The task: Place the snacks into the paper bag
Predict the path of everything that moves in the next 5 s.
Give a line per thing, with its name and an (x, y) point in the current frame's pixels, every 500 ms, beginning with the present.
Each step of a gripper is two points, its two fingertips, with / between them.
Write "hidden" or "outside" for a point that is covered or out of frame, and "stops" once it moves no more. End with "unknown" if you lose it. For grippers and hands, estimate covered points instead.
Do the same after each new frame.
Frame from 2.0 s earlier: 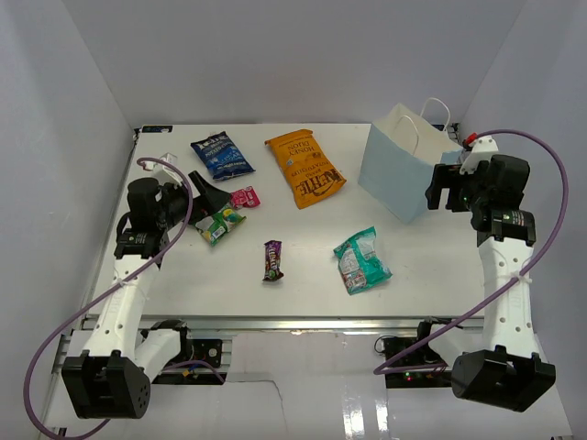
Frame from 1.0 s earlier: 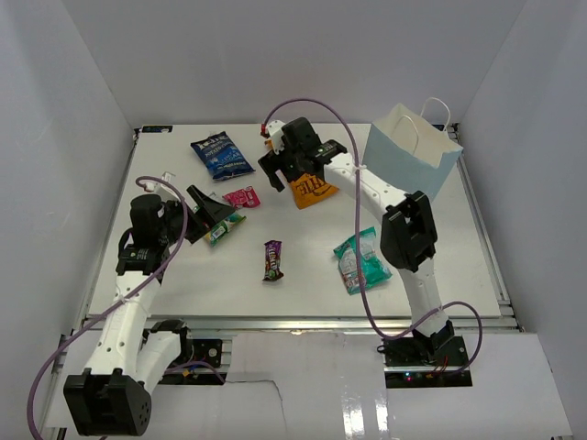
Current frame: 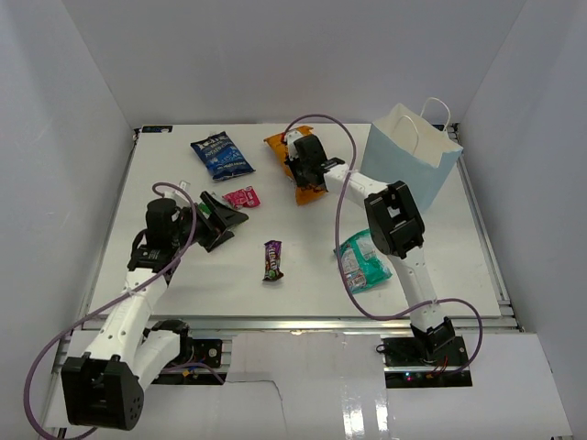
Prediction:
orange chip bag: (300, 165) (297, 196) (297, 226) (296, 236) (279, 244) (270, 245) (271, 249) (274, 251) (287, 221) (321, 120) (433, 43)
robot's left gripper: (234, 232)/(247, 216) (258, 228)/(272, 211) (261, 228)/(274, 208) (272, 223)/(274, 218) (267, 212)/(271, 211) (269, 226)/(272, 230) (272, 232)/(274, 237) (274, 231)/(275, 236) (254, 194)/(271, 214) (236, 205)/(259, 212) (232, 205)/(256, 209)
robot's right gripper: (296, 179)/(297, 178) (297, 206)/(297, 206) (295, 232)/(295, 231) (292, 246)/(294, 234) (299, 214)/(301, 190) (302, 208)/(300, 179) (294, 241)/(282, 210) (288, 239)/(283, 227) (308, 230)/(305, 219) (348, 114)/(353, 101) (455, 55)/(469, 46)

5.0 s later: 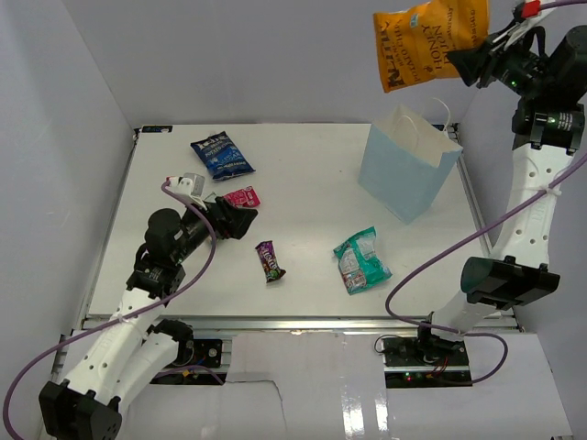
orange chip bag: (431, 40) (449, 70) (438, 113) (431, 128) (416, 133) (405, 155) stops
teal snack packet: (361, 261) (361, 261) (361, 261) (361, 261) (361, 261) (361, 261) (361, 261) (361, 261) (361, 261) (356, 262) (370, 131)
robot's left gripper: (232, 205)/(256, 209) (234, 204)/(257, 208) (236, 205)/(259, 209) (237, 206)/(260, 211) (237, 206)/(260, 211) (237, 208)/(260, 212) (230, 210)/(253, 206) (218, 237)/(236, 217) (225, 243)/(242, 224) (232, 243)/(248, 228) (232, 237)/(250, 226)
robot's right gripper: (448, 51)/(461, 42) (466, 82)/(481, 73) (458, 121)/(469, 111) (448, 136)/(458, 127) (423, 140)/(436, 127) (422, 124)/(442, 106) (336, 181)/(342, 158) (346, 242)/(369, 225) (356, 253)/(377, 243) (353, 252)/(355, 250) (360, 138)/(362, 134)

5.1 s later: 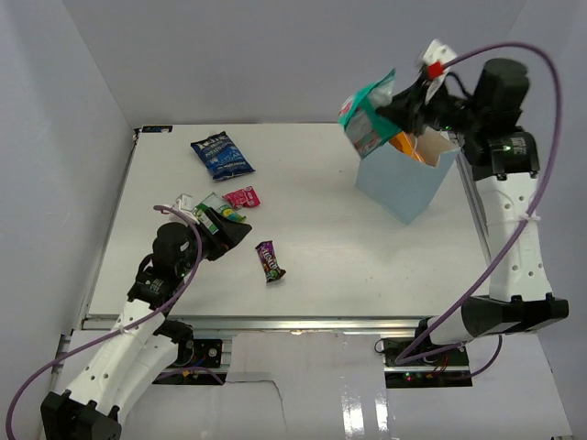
teal snack packet: (371, 115) (430, 102) (428, 134) (410, 152) stops
green and yellow snack packet: (216, 219) (216, 219) (216, 219) (216, 219) (216, 219) (216, 219) (220, 220) (256, 224) (277, 231) (280, 233) (326, 150)
robot's left gripper: (232, 237)/(250, 226) (233, 235)/(251, 224) (236, 234)/(253, 223) (229, 235)/(248, 220) (213, 239)/(234, 220) (204, 226)/(225, 210) (215, 218)/(216, 218) (252, 230)/(252, 230) (276, 235)/(276, 235) (271, 240)/(280, 240) (260, 229)/(273, 233)
robot's right gripper: (376, 108)/(379, 103) (438, 86)/(443, 84) (442, 124)/(447, 123) (417, 133)/(447, 127) (381, 136)/(399, 111) (342, 222)/(347, 202) (339, 228)/(342, 207) (295, 226)/(307, 212) (273, 218)/(287, 215) (276, 222)/(278, 221) (325, 141)/(326, 138)

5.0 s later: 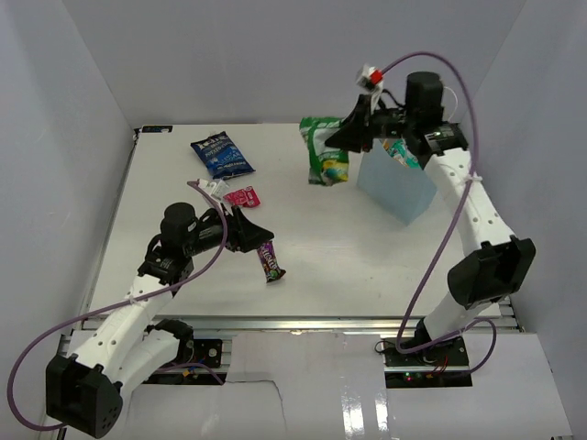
green and yellow snack packet: (325, 150) (388, 124) (405, 143) (406, 150) (409, 149) (411, 149) (415, 148) stops
dark blue chip bag: (222, 156) (222, 156) (222, 156) (222, 156) (222, 156) (222, 156) (222, 156) (222, 156) (222, 156) (228, 161) (235, 168)
robot's left gripper: (260, 229)/(273, 233) (260, 231)/(274, 233) (259, 232)/(274, 234) (254, 240)/(271, 237) (251, 246)/(268, 240) (246, 245)/(264, 239) (232, 239)/(253, 227) (206, 182)/(221, 165) (201, 175)/(215, 159) (215, 172)/(220, 167) (225, 178)/(225, 178)
robot's right gripper: (325, 141)/(326, 137) (427, 69)/(432, 65) (396, 140)/(398, 138) (393, 143)/(408, 127) (405, 115)/(422, 97) (396, 128)/(402, 122) (320, 191)/(323, 180) (303, 227)/(307, 218) (307, 225)/(312, 215) (306, 222)/(311, 212) (305, 221)/(309, 211)

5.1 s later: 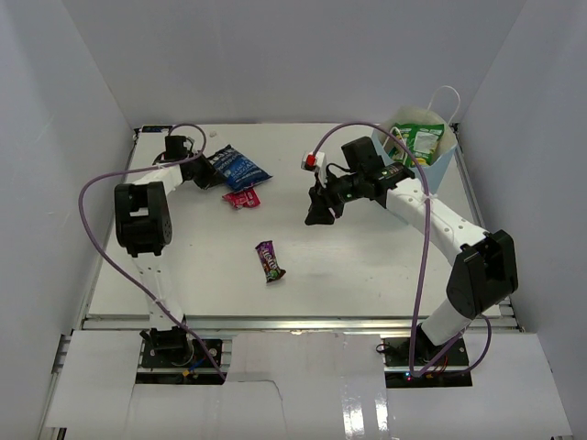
dark blue chip bag: (236, 169) (252, 192) (273, 216) (273, 218) hidden (282, 209) (324, 132) (408, 90) (414, 112) (408, 130) (409, 135)
robot's left gripper: (227, 179)/(227, 179) (243, 189)/(243, 189) (266, 209)/(266, 209) (271, 209)/(271, 209) (270, 206)/(270, 206) (239, 186)/(248, 176) (212, 210)/(231, 201) (215, 221)/(233, 211) (218, 224)/(235, 214) stops
robot's right gripper: (305, 222)/(308, 211) (289, 219)/(294, 196) (254, 227)/(266, 197) (267, 232)/(283, 206) (276, 219)/(279, 215) (284, 210)/(285, 209) (307, 152)/(307, 151) (424, 93)/(425, 93) (424, 124)/(424, 124) (416, 146)/(425, 138) (420, 120)/(436, 106)

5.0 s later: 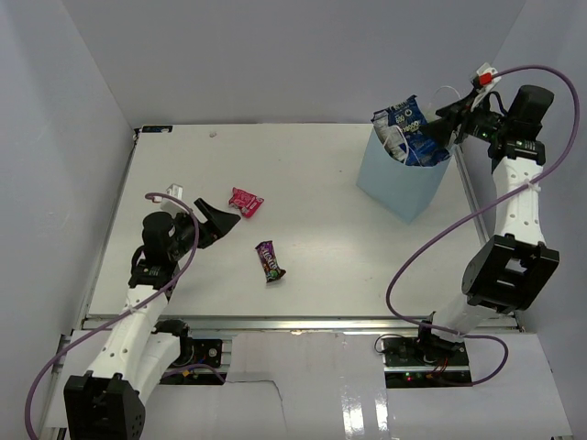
dark blue chip bag: (409, 135) (403, 138) (400, 136) (398, 136) (398, 136) (398, 136) (398, 136) (398, 136) (398, 136) (401, 138) (399, 142)
robot's right gripper: (420, 126)/(436, 112) (398, 117)/(411, 106) (402, 111)/(403, 110) (410, 105)/(412, 103) (405, 97)/(414, 92) (402, 103)/(415, 98) (405, 102)/(421, 97) (390, 105)/(414, 101) (383, 109)/(406, 108) (396, 115)/(397, 115) (394, 122)/(394, 122)

